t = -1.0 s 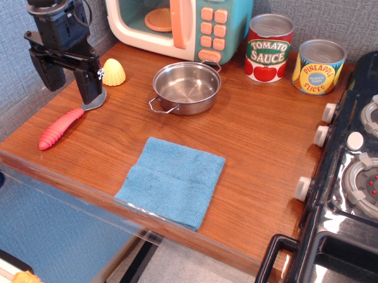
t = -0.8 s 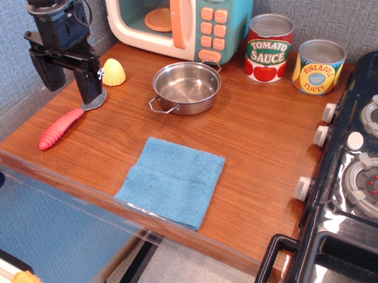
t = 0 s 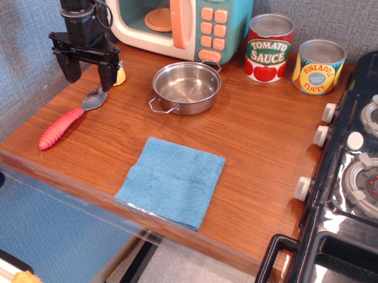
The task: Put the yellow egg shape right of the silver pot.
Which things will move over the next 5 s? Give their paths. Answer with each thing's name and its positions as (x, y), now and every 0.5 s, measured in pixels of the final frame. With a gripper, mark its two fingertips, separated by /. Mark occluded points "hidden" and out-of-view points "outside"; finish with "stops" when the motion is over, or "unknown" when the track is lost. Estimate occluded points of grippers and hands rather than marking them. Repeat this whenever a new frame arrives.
yellow egg-shaped toy corn: (113, 73) (111, 71) (106, 70) (116, 53) (169, 18) (230, 80) (272, 120) (255, 131) (254, 134) stops
black robot gripper: (73, 80)/(108, 89) (85, 73)/(117, 79) (93, 77)/(118, 80) (103, 56)/(129, 61) (156, 24)/(182, 29) (219, 83)/(243, 95) (259, 117)/(282, 137) (242, 129)/(266, 149) (240, 108)/(269, 129) (164, 63)/(201, 86) (105, 81)/(141, 103)

